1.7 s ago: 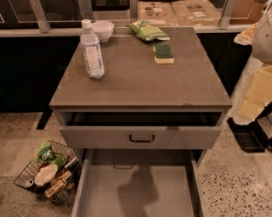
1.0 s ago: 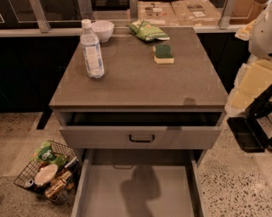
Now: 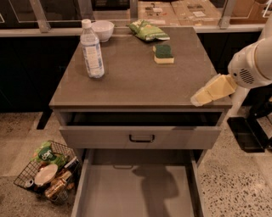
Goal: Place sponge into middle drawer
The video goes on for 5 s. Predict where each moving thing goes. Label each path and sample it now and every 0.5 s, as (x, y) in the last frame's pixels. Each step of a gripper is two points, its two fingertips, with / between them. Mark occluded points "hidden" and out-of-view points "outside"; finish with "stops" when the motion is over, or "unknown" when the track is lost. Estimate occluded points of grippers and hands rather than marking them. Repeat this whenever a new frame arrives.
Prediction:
robot gripper: (194, 101)/(235, 58) (186, 90)/(229, 58) (180, 78)/(223, 55) (174, 67)/(215, 49) (169, 56)/(208, 43) (156, 46)/(192, 38) (149, 46)/(183, 38) (145, 51)/(178, 42) (144, 57)/(175, 48) (148, 56)/(170, 49) (151, 55)/(165, 50)

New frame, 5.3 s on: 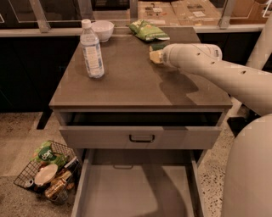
green and yellow sponge: (159, 52) (160, 49) (164, 41) (177, 33) (194, 32) (212, 49) (224, 81) (226, 113) (224, 136) (218, 140) (204, 161)
robot gripper: (151, 55)/(165, 50) (152, 52)/(166, 47) (156, 44)/(170, 39) (169, 40)/(185, 32) (188, 41)/(206, 28) (206, 60)/(224, 43) (220, 93)/(235, 72) (222, 126)/(236, 104) (221, 150)/(232, 128) (216, 154)/(226, 132) (203, 174)/(211, 152)

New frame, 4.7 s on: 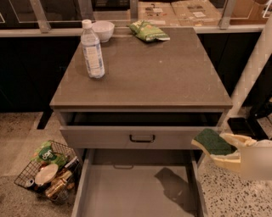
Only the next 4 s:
green and yellow sponge: (213, 145) (200, 169) (187, 182) (173, 191) (165, 193) (160, 193) (158, 193) (157, 194) (157, 196)
robot gripper: (212, 158)/(221, 136) (198, 182)/(207, 161) (185, 195)/(193, 174) (172, 203)/(179, 182) (164, 205)/(171, 186) (160, 204)/(166, 186) (159, 204)/(164, 185) (158, 205)/(163, 186) (157, 207)/(162, 187)

